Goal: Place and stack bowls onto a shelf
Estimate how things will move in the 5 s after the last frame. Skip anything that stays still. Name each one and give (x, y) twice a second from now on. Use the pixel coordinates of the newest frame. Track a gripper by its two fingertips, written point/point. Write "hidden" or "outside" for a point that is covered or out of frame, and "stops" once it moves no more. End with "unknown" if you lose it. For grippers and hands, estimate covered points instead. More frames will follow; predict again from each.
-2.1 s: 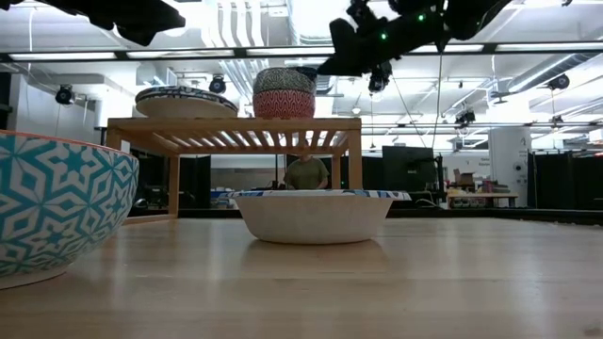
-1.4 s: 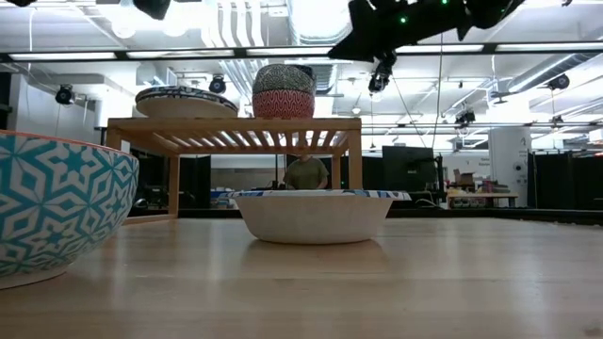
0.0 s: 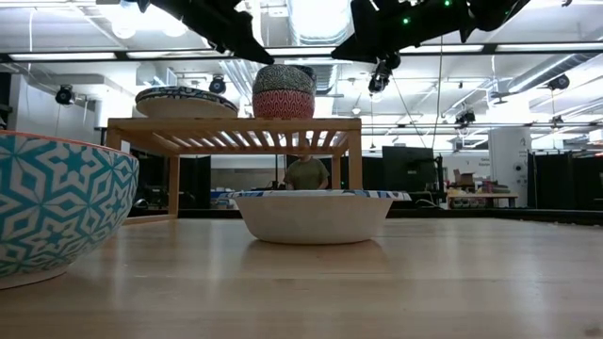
white paper bowl with blue rim: (316, 215) (316, 215) (316, 215) (316, 215) (316, 215) (316, 215) (316, 215) (321, 199) (328, 179) (272, 40) (199, 0)
robot's left gripper: (269, 61)/(269, 61) (268, 73)/(268, 73) (269, 49)/(269, 49) (234, 19)/(234, 19) (183, 28)/(183, 28) (236, 107)/(232, 101) (270, 156)/(254, 150) (274, 199)/(263, 205) (277, 151)/(277, 151) (231, 6)/(231, 6) outside
robot's right gripper: (331, 53)/(331, 53) (331, 42)/(331, 42) (333, 41)/(333, 41) (330, 40)/(330, 40) (343, 7)/(343, 7) outside outside outside outside outside outside

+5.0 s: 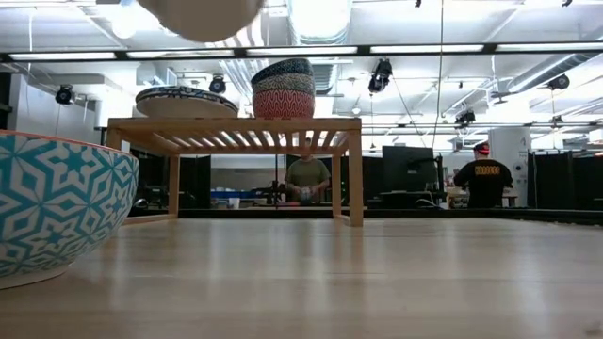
white paper bowl with blue rim: (199, 0) (158, 35) (174, 58) (179, 74) (181, 80) (183, 85) (184, 93) (186, 99) stops
robot's left gripper: outside (147, 12)/(147, 12) (162, 44)/(162, 44) (167, 48)/(165, 49) (173, 45)/(171, 48) (176, 49)/(176, 52) (168, 68)/(168, 72) (184, 16)/(184, 10) (105, 41)/(95, 24) (18, 115)/outside (16, 133)/outside

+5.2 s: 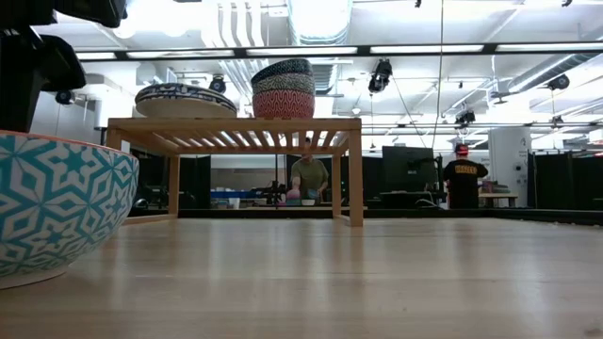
teal star-patterned bowl: (19, 205) (19, 205) (14, 205) (2, 199) (12, 176) (54, 159) (117, 66) (167, 32) (225, 58) (225, 82) (218, 87)
robot's left gripper: (17, 139)/outside (21, 185)/outside (8, 193)/outside outside (47, 168)/(46, 168) (103, 142)/(103, 142) (171, 79)/(171, 79) (189, 43)/(189, 43) (221, 71)/(221, 71) (216, 98)/(216, 98) (212, 104)/(212, 104)

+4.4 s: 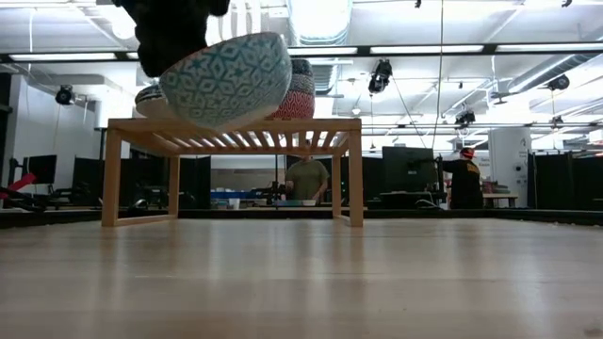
teal star-patterned bowl: (226, 81) (219, 86) (213, 91) (214, 86) (239, 104) (250, 73) (287, 29) (287, 7) (277, 25) (280, 50) (285, 59)
robot's left gripper: (221, 91)/(221, 91) (212, 104)/(212, 104) (209, 103)/(209, 103) (215, 97)/(215, 97) (218, 94)/(219, 90) (230, 77)/(226, 60) (210, 19)/(204, 4) (190, 0)/outside (179, 21)/(182, 8) stops
robot's right gripper: outside outside (257, 96)/(231, 84) (240, 125)/(232, 121) (243, 127)/(238, 124) (256, 92)/(251, 90) (291, 50)/(287, 50) outside (257, 16)/(257, 16) (265, 55)/(265, 54) (270, 61)/(270, 60)

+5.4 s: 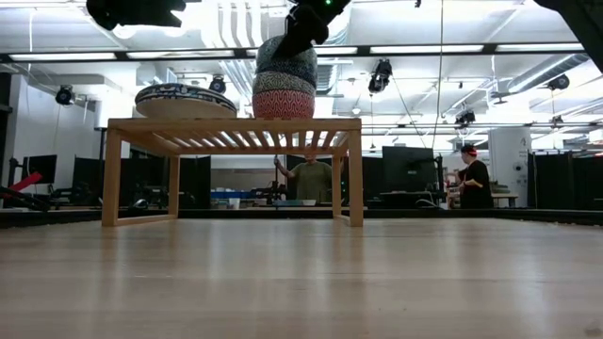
robot's left gripper: (179, 21)/(182, 7) (179, 21)/(182, 7) (179, 21)/(182, 7) (166, 14)/(157, 0) (132, 13)/(124, 8) (115, 7)/(112, 3) (135, 42)/(134, 42) (143, 78)/(143, 78) (144, 81)/(144, 81) stops
robot's right gripper: (271, 60)/(270, 58) (275, 50)/(275, 48) (278, 26)/(279, 27) outside (347, 2)/(345, 5) (384, 23)/(383, 25) (410, 40)/(409, 42) (450, 54)/(447, 56) (466, 83)/(463, 84) (467, 106)/(464, 107) (467, 107)/(464, 108)

